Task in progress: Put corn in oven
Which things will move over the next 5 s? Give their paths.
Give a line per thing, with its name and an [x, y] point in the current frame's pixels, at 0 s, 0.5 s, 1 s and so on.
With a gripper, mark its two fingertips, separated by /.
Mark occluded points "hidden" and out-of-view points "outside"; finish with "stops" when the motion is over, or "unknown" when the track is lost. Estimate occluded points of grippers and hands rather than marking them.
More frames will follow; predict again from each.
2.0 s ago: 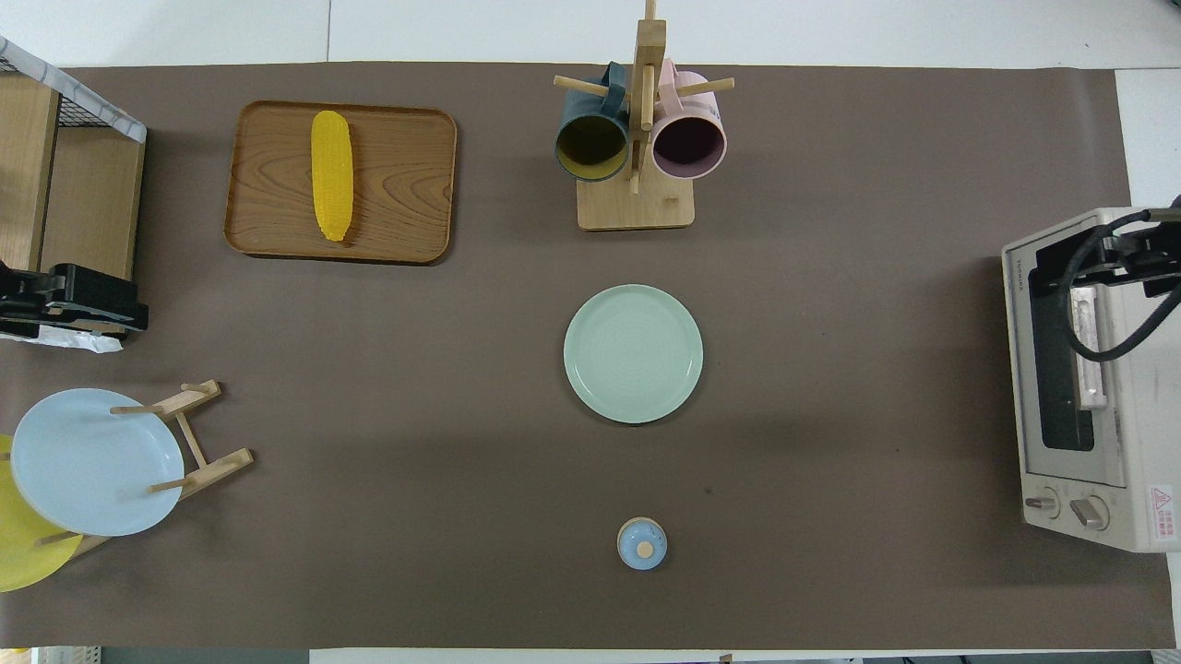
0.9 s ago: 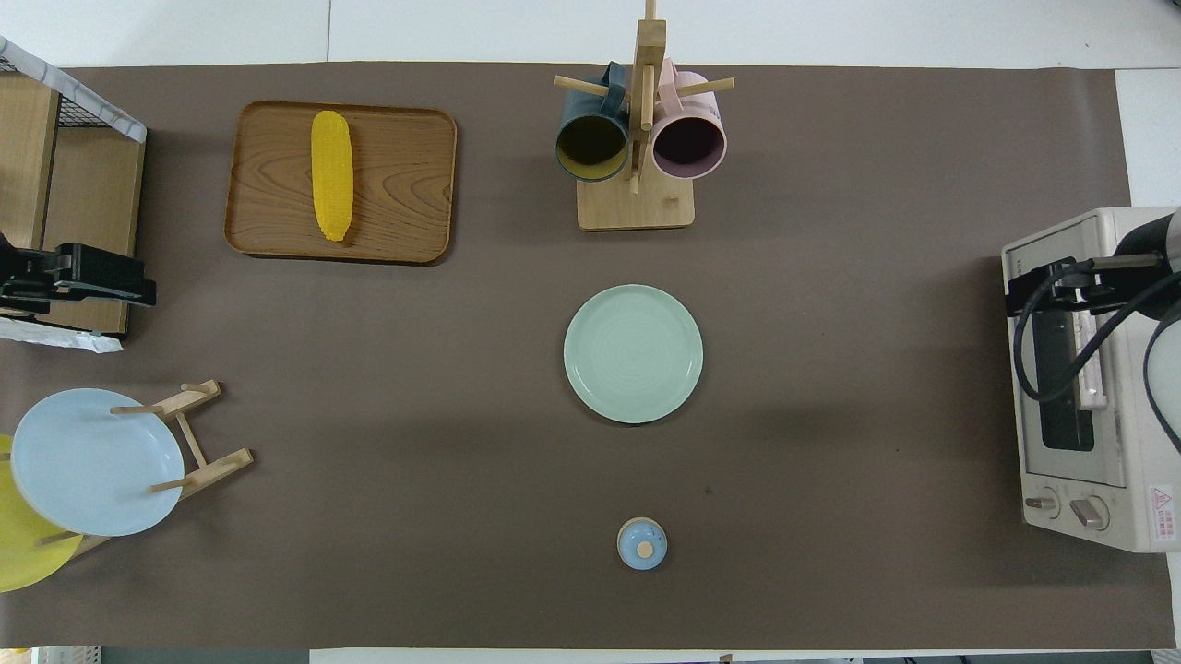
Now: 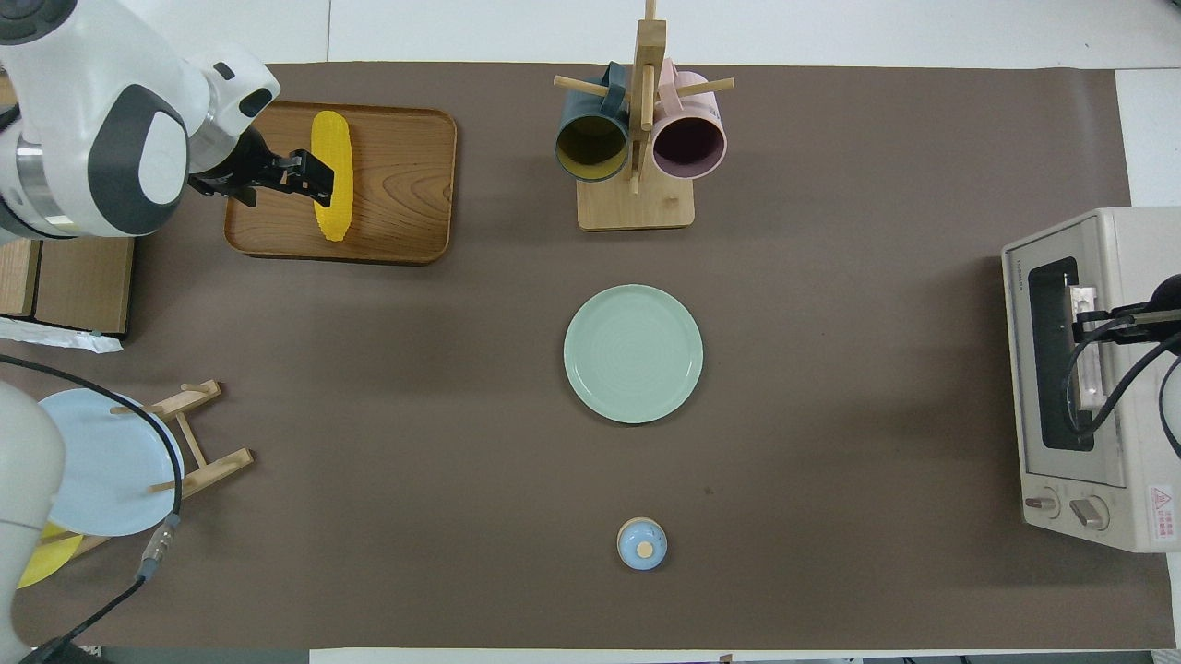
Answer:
yellow corn cob: [332, 175] [332, 175] [329, 175] [325, 169] [458, 254] [599, 336] [626, 356] stops
toaster oven door with glass window: [1067, 352] [1067, 352] [1067, 352] [1044, 352] [1004, 355] [972, 359] [958, 361] stops
robot's left gripper: [338, 181]/[271, 181] [350, 169]/[288, 166] [354, 171]/[303, 168] [347, 161]/[310, 162] [485, 252]/[442, 256] [629, 329]/[588, 334] [640, 340]/[601, 344] [642, 340]/[589, 347] [574, 298]/[506, 311] [349, 247]/[267, 261] [195, 285]/[99, 292]
robot's right gripper: [1083, 335]/[1082, 335] [1082, 333]/[1082, 333] [1082, 338]/[1081, 338] [1047, 338]/[1046, 338] [967, 328]/[966, 328] [916, 321]/[915, 321] [884, 344]/[884, 344] [847, 348]/[846, 348] [794, 340]/[754, 341] [635, 369]/[565, 362] [584, 355]/[538, 349]

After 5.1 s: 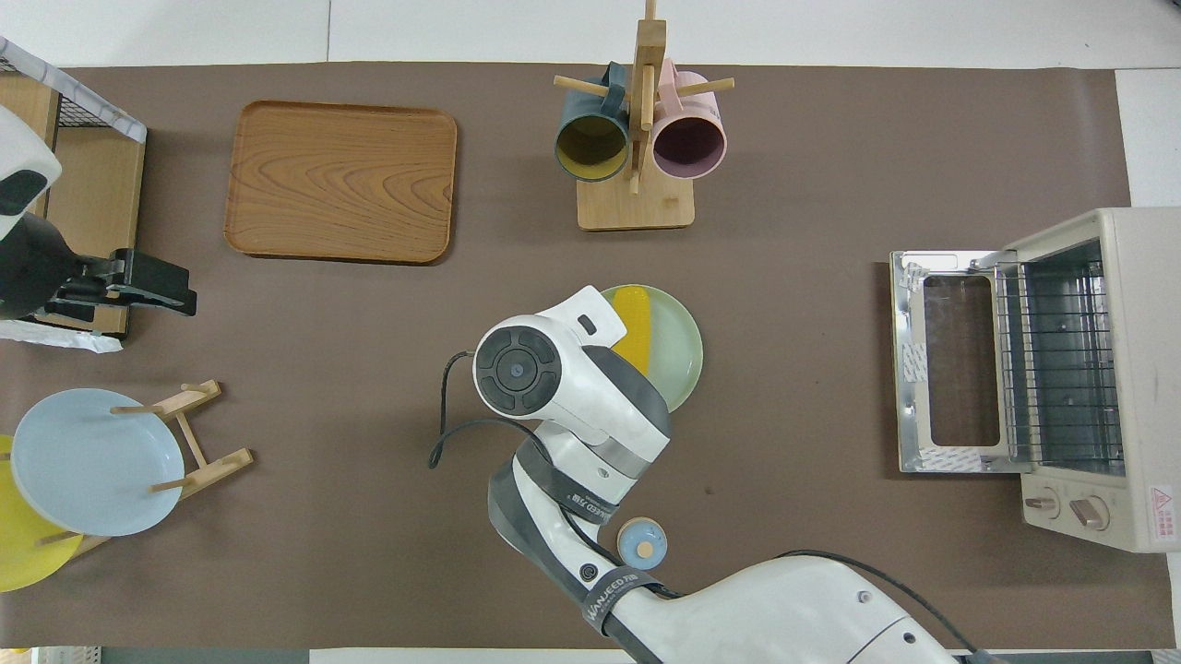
yellow corn cob: [629, 352] [676, 344] [723, 336] hidden hidden hidden hidden hidden hidden hidden hidden
pale green plate: [633, 352] [675, 346] [718, 339] hidden hidden hidden hidden hidden hidden hidden hidden
robot's left gripper: [186, 298]/[90, 305] [173, 294]/[77, 304] [172, 293]/[76, 301] [164, 296]/[66, 298] [165, 296]/[67, 298] [161, 294]/[62, 297] stops
robot's right gripper: [581, 356]/[543, 351] [573, 361]/[566, 360] [602, 346]/[600, 346] [767, 326]/[764, 326] [929, 347]/[926, 347] [990, 348]/[988, 348] [993, 351]/[988, 351] [994, 355]/[981, 354] [996, 351]/[975, 350] [937, 349]/[928, 348] [881, 351]/[880, 350]

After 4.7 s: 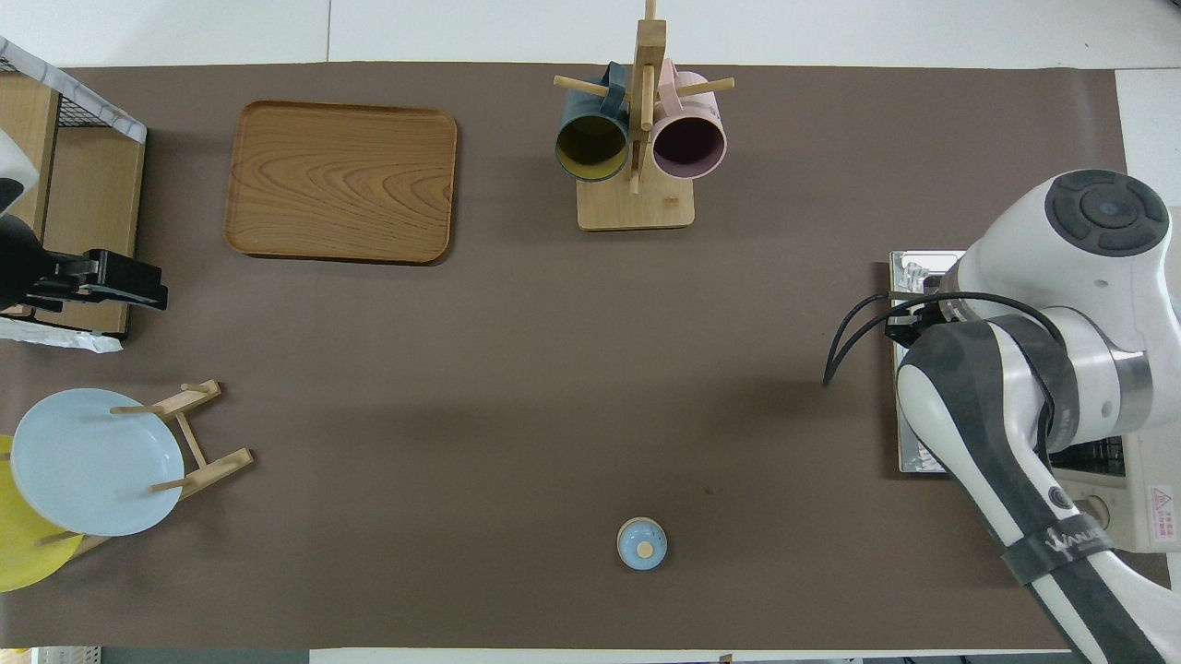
pale green plate: hidden hidden [1067, 360] [1067, 360] [1070, 360] hidden hidden [1122, 360] stops
toaster oven door with glass window: [958, 361] [958, 361] [958, 361] [958, 361] [960, 361] [1000, 356] [1052, 352] [1067, 352] stops
robot's right gripper: [910, 349]/[909, 349] [873, 352]/[872, 352] [876, 353]/[875, 353] [877, 358]/[876, 358] [888, 359]/[887, 358] [955, 343]/[954, 343] [1089, 335]/[1088, 335] [1127, 312]/[1126, 312] [1091, 304]/[1053, 306] [1116, 311]/[1005, 322] [1144, 310]/[1030, 319]

